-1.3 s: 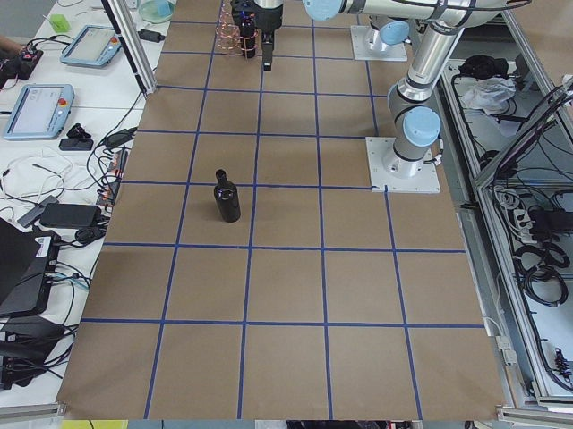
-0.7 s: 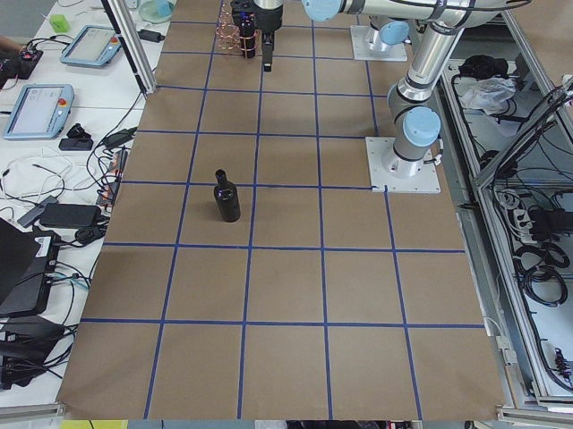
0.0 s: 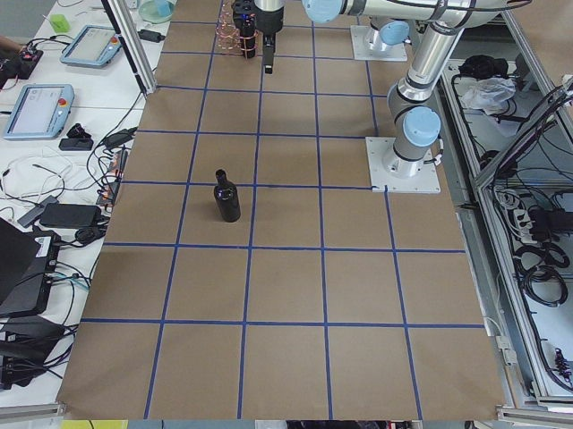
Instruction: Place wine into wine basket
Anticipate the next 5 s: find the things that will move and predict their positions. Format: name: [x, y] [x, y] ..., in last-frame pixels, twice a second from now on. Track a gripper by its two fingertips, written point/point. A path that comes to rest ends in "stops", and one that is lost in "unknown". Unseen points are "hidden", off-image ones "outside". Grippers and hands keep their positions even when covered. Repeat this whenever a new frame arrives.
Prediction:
robot's left gripper: [268, 73]/[269, 54] [266, 80]/[268, 61] [248, 117]/[253, 96] [229, 153]/[237, 130] [215, 181]/[223, 157] [216, 189]/[222, 165] [217, 190]/[222, 171] [217, 190]/[222, 173] [216, 191]/[220, 175] [219, 188]/[221, 180] [221, 186]/[223, 178]

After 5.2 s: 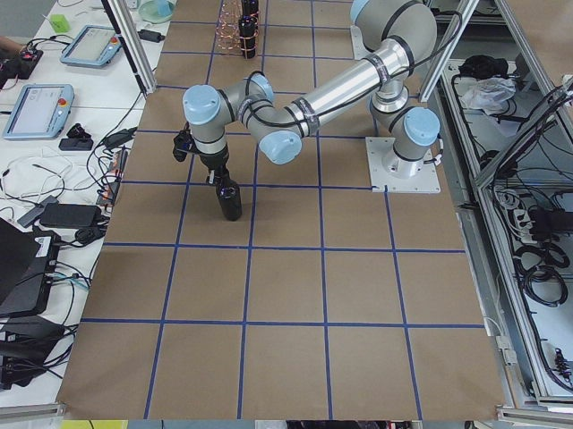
dark wine bottle: [229, 196] [230, 186] [232, 175] [233, 165] stops
robot's left gripper: [221, 185]/[223, 177] [221, 165]/[223, 158] [226, 142]/[226, 140] [226, 141]/[226, 140] [223, 144]/[227, 131] [223, 149]/[229, 126] [228, 153]/[233, 132] [230, 156]/[234, 138] [227, 156]/[231, 141] [227, 156]/[230, 143] [233, 150]/[235, 143]

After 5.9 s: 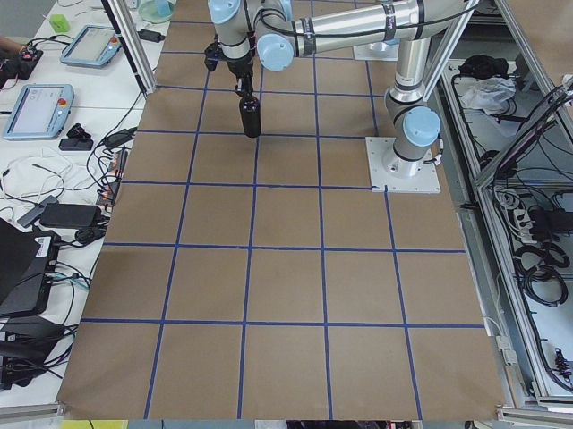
dark wine bottle: [250, 113] [264, 105] [279, 97] [294, 90] stops
robot's left gripper: [253, 96]/[254, 89] [282, 74]/[283, 68] [294, 73]/[295, 66] [295, 77]/[296, 71] [297, 77]/[298, 71] [290, 65]/[291, 49] [263, 68]/[261, 50] [251, 96]/[250, 77] [252, 102]/[251, 82] [253, 98]/[252, 77] [252, 98]/[252, 77]
robot's right gripper: outside outside outside outside outside outside outside [274, 15]/[278, 2] [288, 52]/[293, 37] [292, 70]/[297, 54] [293, 72]/[297, 60]

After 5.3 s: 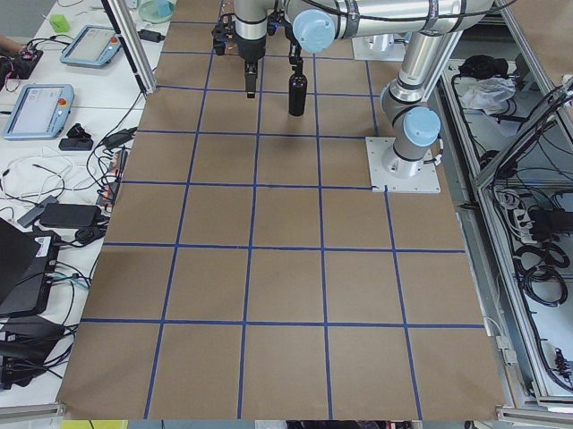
dark wine bottle: [297, 90] [296, 67] [294, 44] [292, 21] hidden hidden hidden hidden hidden hidden hidden
robot's left gripper: [251, 98]/[252, 77] [256, 98]/[257, 78] [259, 90]/[260, 69] [261, 71]/[264, 52] [266, 68]/[270, 50] [269, 67]/[273, 49] stops
robot's right gripper: [294, 70]/[296, 64] [293, 62]/[295, 57] [289, 22]/[290, 17] outside outside outside outside outside outside outside outside

